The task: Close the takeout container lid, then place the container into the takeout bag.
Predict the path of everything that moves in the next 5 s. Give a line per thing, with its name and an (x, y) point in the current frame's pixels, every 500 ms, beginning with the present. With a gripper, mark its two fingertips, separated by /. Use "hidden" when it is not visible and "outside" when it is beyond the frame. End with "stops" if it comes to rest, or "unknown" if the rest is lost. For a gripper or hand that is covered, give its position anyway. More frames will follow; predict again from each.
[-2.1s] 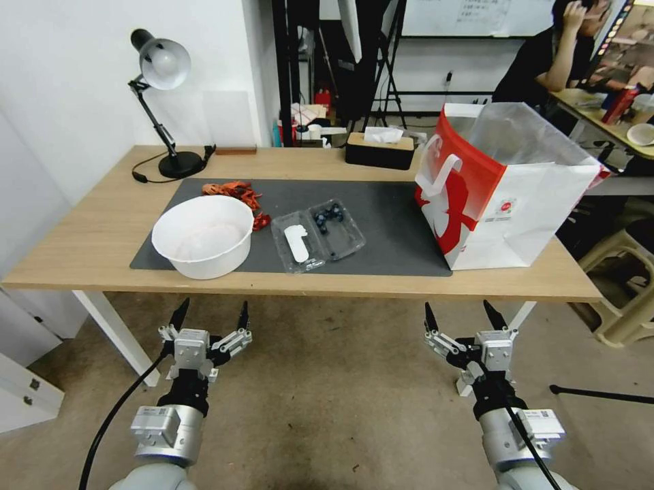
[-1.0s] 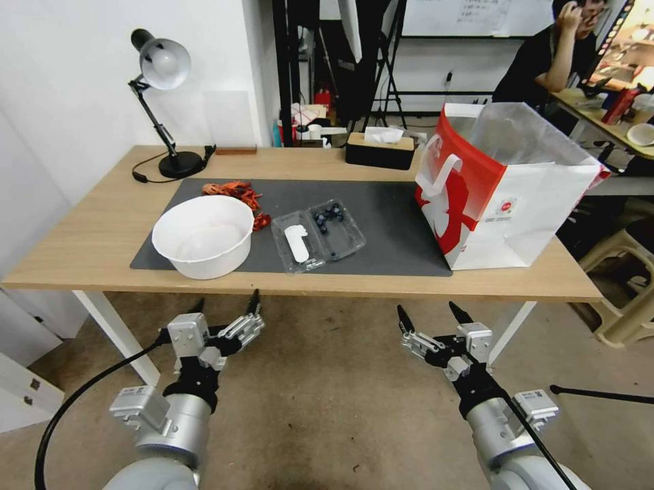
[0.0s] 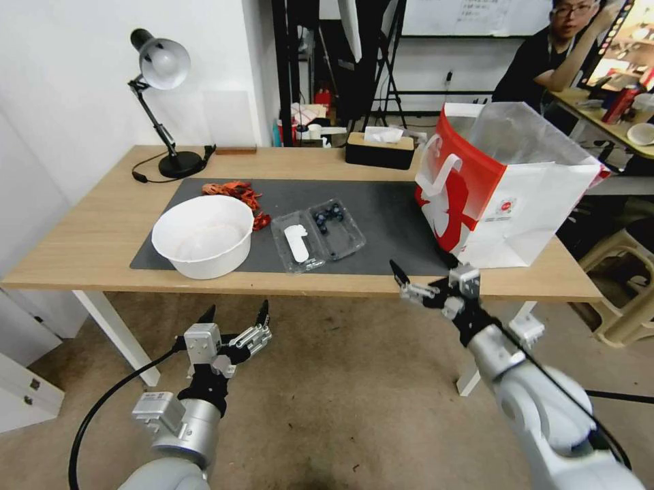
robot's left gripper: (217, 307)/(266, 302) (216, 312)/(265, 306) (215, 317)/(264, 310) stops
robot's right gripper: (436, 251)/(393, 265) (415, 216)/(377, 228) (395, 207)/(358, 220) (374, 217)/(340, 233) (371, 217)/(338, 233) (373, 219)/(341, 235) (375, 226)/(343, 242) (376, 229)/(344, 244) (374, 231)/(341, 246) (372, 232)/(339, 247) (376, 216)/(342, 230)

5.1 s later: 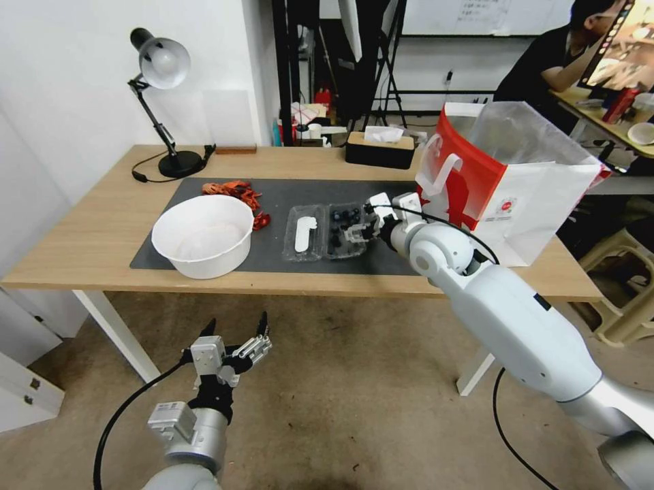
robot's left gripper: (217, 321)/(265, 314) (216, 319)/(264, 312) (221, 316)/(269, 309) (226, 312)/(273, 305) (241, 298)/(279, 281) (280, 284)/(302, 257) (303, 270)/(320, 240) (319, 266)/(337, 236) (319, 265)/(338, 235) (316, 265)/(334, 235) (314, 263)/(331, 233)
robot's right gripper: (376, 210)/(341, 223) (385, 188)/(346, 198) (427, 231)/(384, 239) (451, 286)/(404, 290) (446, 314)/(399, 320) (446, 318)/(397, 325) (444, 319)/(394, 327) stops

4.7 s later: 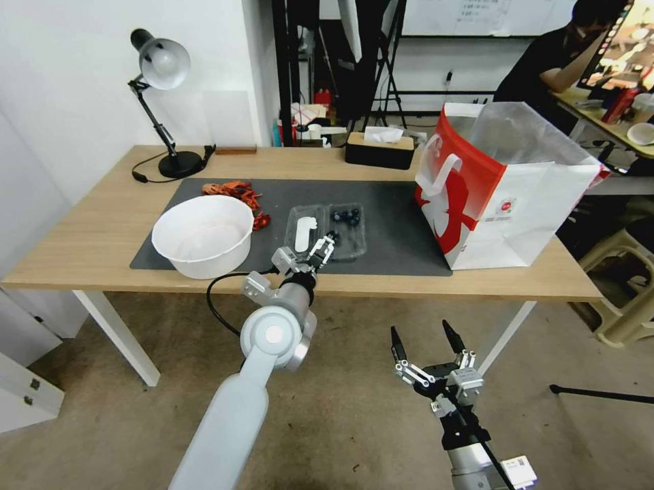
clear plastic blueberry container: (325, 232) (325, 232) (325, 231) (328, 227) (330, 224) (337, 223) (344, 223) (347, 224) stops
robot's left gripper: (315, 264)/(334, 234) (313, 261)/(330, 231) (311, 256)/(328, 226) (310, 250)/(331, 224) (310, 240)/(334, 219) (315, 231)/(342, 213) (327, 223)/(354, 208) (347, 225)/(371, 205) (354, 234)/(368, 223) (360, 236)/(360, 236) (356, 242)/(356, 242)
robot's right gripper: (443, 322)/(394, 329) (441, 325)/(391, 333) (437, 327)/(388, 335) (436, 329)/(387, 337) (435, 329)/(385, 338) (436, 328)/(385, 337) (435, 329)/(385, 338) (435, 330)/(385, 338) (436, 330)/(385, 338) (437, 318)/(388, 325) (451, 262)/(422, 250)

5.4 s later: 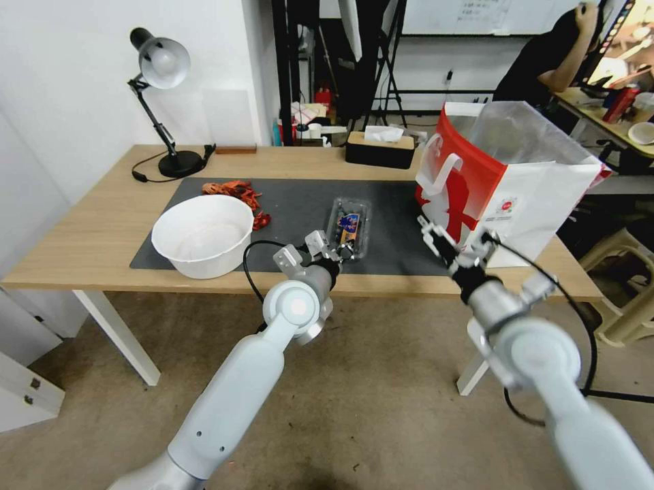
clear plastic blueberry container: (348, 229) (348, 229) (348, 229) (348, 229) (347, 229) (345, 229) (346, 228) (346, 228) (351, 228) (357, 228) (404, 176)
robot's left gripper: (353, 242)/(354, 242) (351, 241)/(352, 241) (348, 241)/(348, 241) (348, 241)/(349, 241) (349, 242)/(349, 241) (349, 242)/(349, 241) (338, 233)/(338, 233) (292, 241)/(292, 241) (245, 269)/(265, 271) (228, 293)/(272, 296) (223, 298)/(268, 299)
robot's right gripper: (433, 231)/(414, 209) (409, 226)/(387, 202) (390, 229)/(364, 208) (373, 235)/(345, 216) (363, 237)/(337, 220) (355, 234)/(344, 228) (353, 231)/(353, 231) (352, 228)/(352, 228) (352, 226)/(352, 226) (363, 227)/(362, 227) (361, 214)/(361, 214)

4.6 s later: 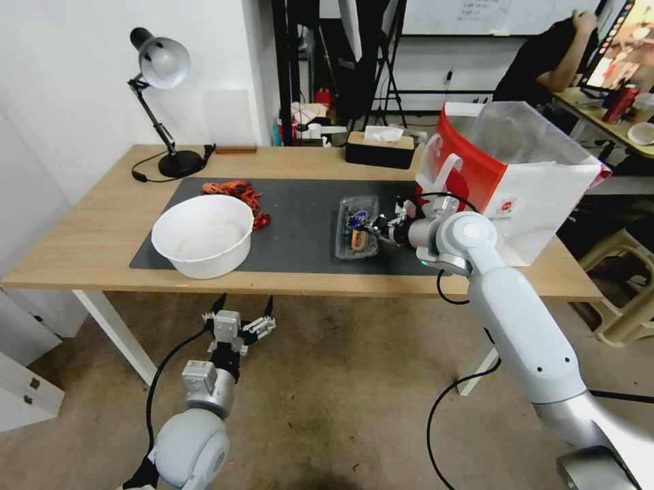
clear plastic blueberry container: (358, 228) (415, 163) (473, 98) (508, 59) hidden hidden hidden hidden hidden hidden hidden
robot's left gripper: (227, 295)/(272, 297) (223, 300)/(267, 301) (220, 309)/(265, 309) (222, 309)/(267, 309) (226, 309)/(271, 310) (226, 310)/(271, 310) (225, 309)/(269, 308) (225, 307)/(270, 307) (223, 307)/(268, 306) (225, 310)/(270, 310) (227, 312)/(272, 312)
robot's right gripper: (362, 227)/(362, 227) (364, 203)/(364, 203) (457, 89)/(457, 89) (550, 72)/(549, 72) (536, 113)/(529, 110) (546, 130)/(516, 116) (529, 104)/(485, 94) (488, 171)/(436, 185) (502, 265)/(448, 266) (491, 312)/(441, 310) (486, 316)/(436, 314)

